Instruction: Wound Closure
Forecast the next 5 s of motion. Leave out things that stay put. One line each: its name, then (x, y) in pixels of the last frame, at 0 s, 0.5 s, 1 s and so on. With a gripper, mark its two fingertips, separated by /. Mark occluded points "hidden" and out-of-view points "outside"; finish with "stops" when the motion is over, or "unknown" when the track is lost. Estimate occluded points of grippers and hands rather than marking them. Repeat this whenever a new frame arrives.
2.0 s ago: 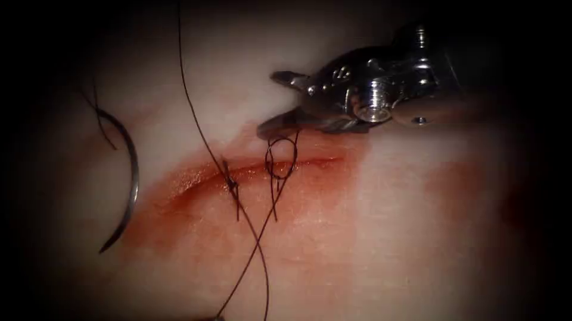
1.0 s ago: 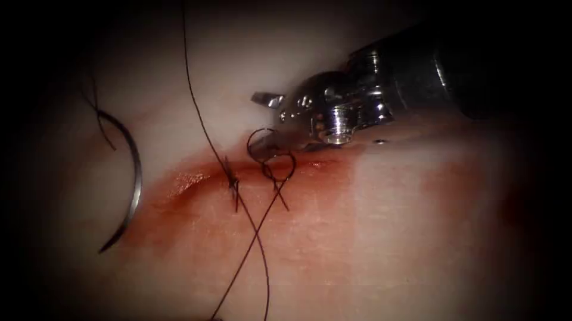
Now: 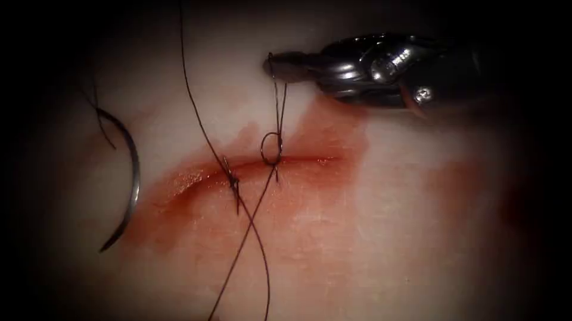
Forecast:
black suture thread: (243, 169) (243, 168) (243, 167) (243, 167) (243, 167) (243, 167) (245, 167) (239, 163) (232, 152) (231, 144) (230, 140)
left gripper: outside outside outside outside outside outside outside (220, 210)/(224, 235) (263, 122)/(269, 143) (282, 83)/(288, 100) (282, 78)/(288, 92)
right gripper: (266, 61)/(265, 68) (261, 69)/(260, 75) (255, 77)/(255, 83) (250, 84)/(250, 90) (252, 82)/(252, 88) (262, 76)/(258, 86) (307, 56)/(281, 89) (376, 49)/(351, 88) (313, 88)/(306, 104) (233, 127)/(231, 137) (192, 141)/(190, 153)

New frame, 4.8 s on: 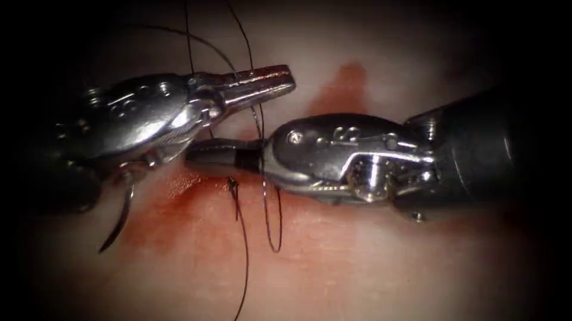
black suture thread: (231, 141) (229, 139) (226, 136) (224, 133) (224, 130) (224, 127) (222, 125) (221, 133) (221, 146) (219, 166) (217, 180)
left gripper: (289, 70)/(294, 85) (273, 90)/(278, 104) (257, 111)/(261, 123) (253, 119)/(257, 130) (257, 120)/(260, 131) (260, 121)/(263, 131) (256, 116)/(258, 127) (249, 82)/(252, 93) (242, 31)/(245, 39) (238, 0)/(240, 7) outside
right gripper: (188, 149)/(186, 160) (199, 130)/(197, 143) (210, 112)/(207, 126) (222, 89)/(210, 109) (233, 63)/(207, 92) (245, 37)/(204, 74) (226, 47)/(211, 63) (231, 80)/(226, 88) (251, 128)/(246, 137) (277, 180)/(272, 189) (276, 231)/(272, 241)

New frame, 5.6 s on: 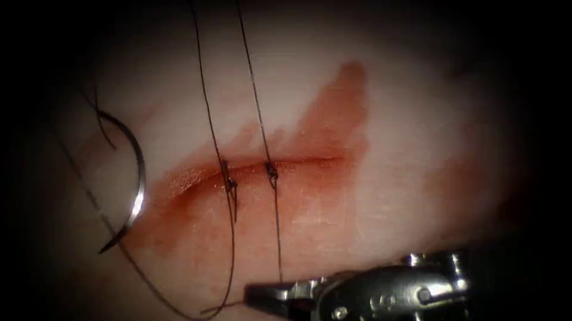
black suture thread: (216, 182) (215, 182) (218, 182) (222, 183) (226, 184) (231, 177) (235, 173) (237, 172) (216, 175) (239, 168) (239, 168)
left gripper: outside outside outside outside outside outside outside outside outside (208, 63)/(198, 161) (302, 180)/(288, 242)
right gripper: (247, 288)/(245, 299) (248, 320)/(248, 320) (250, 310)/(249, 319) (275, 219)/(266, 255) (301, 128)/(282, 190) (245, 103)/(222, 162) (216, 129)/(206, 156) (210, 128)/(206, 139) (342, 85)/(325, 141) (373, 94)/(357, 153) (374, 113)/(359, 174)

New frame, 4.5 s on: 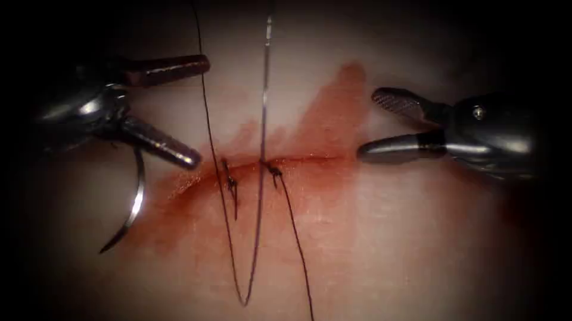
black suture thread: (239, 168) (239, 168) (233, 168) (223, 168) (232, 168) (240, 166) (242, 164) (240, 164) (236, 163) (230, 161) (232, 160)
left gripper: (208, 63)/(198, 161) (302, 180)/(288, 242) (352, 267)/(331, 305) (335, 287)/(309, 320) (332, 295)/(319, 314) (308, 248)/(304, 261) (264, 164)/(261, 180) (259, 148)/(257, 165) (264, 151)/(262, 166) (269, 154)/(267, 169) (265, 149)/(262, 166)
right gripper: (373, 94)/(357, 153) (374, 113)/(359, 174) (377, 124)/(362, 186) (379, 124)/(364, 185) (377, 126)/(363, 187) (336, 133)/(322, 197) (269, 143)/(255, 211) (244, 147)/(228, 211) (233, 146)/(216, 208) (228, 140)/(210, 203) (218, 145)/(205, 188)

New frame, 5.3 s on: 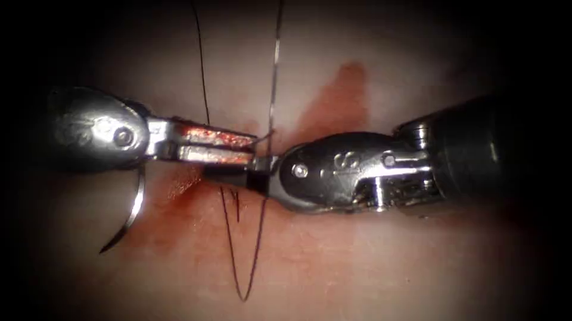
curved suture needle: (137, 180) (137, 180) (137, 180) (139, 181) (144, 182) (145, 182) (145, 182) (145, 182) (154, 182) (192, 177) (241, 159)
black suture thread: (240, 161) (204, 166) (255, 164) (251, 164) (280, 166) (286, 167) (286, 167) (285, 167) (277, 164) (241, 152) (249, 149)
left gripper: (256, 142)/(254, 159) (133, 78)/(131, 92) (83, 134)/(80, 155) (94, 144)/(81, 199) outside (110, 125)/(105, 214) (134, 177)/(136, 230) (134, 180)/(147, 238) (145, 190)/(158, 239) (160, 197)/(162, 210) (205, 180)/(210, 194)
right gripper: (207, 159)/(203, 171) (338, 120)/(325, 196) (371, 119)/(359, 198) (367, 122)/(356, 200) (368, 122)/(356, 200) (367, 123)/(355, 201) (363, 126)/(350, 203) (359, 129)/(346, 206) (355, 130)/(343, 206) (354, 127)/(341, 204) (349, 108)/(316, 172)

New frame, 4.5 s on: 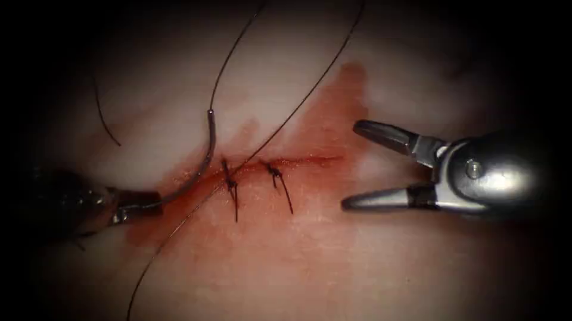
curved suture needle: (192, 177) (241, 159) (289, 142) (310, 135) (314, 133) (332, 131) (362, 131) (357, 143) (344, 154) (332, 157) (321, 150)
black suture thread: (241, 152) (249, 149) (257, 147) (259, 146) (258, 145) (255, 156) (250, 171) (244, 175) (241, 176) (241, 176) (234, 175)
left gripper: (160, 197)/(162, 210) (205, 180)/(210, 194) (251, 164)/(258, 179) (271, 155)/(278, 172) (275, 153)/(280, 171) (290, 154)/(304, 205) (310, 101)/(339, 189) (302, 92)/(336, 183) (318, 113)/(341, 188) (331, 159)/(341, 212) (337, 173)/(340, 192)
right gripper: (354, 127)/(341, 204) (349, 108)/(316, 172) (344, 89)/(290, 139) (335, 80)/(285, 115) (323, 77)/(294, 96) (337, 70)/(319, 88) (364, 64)/(357, 86) (357, 67)/(354, 94) (339, 79)/(340, 111) (329, 83)/(330, 115) (318, 71)/(314, 116)

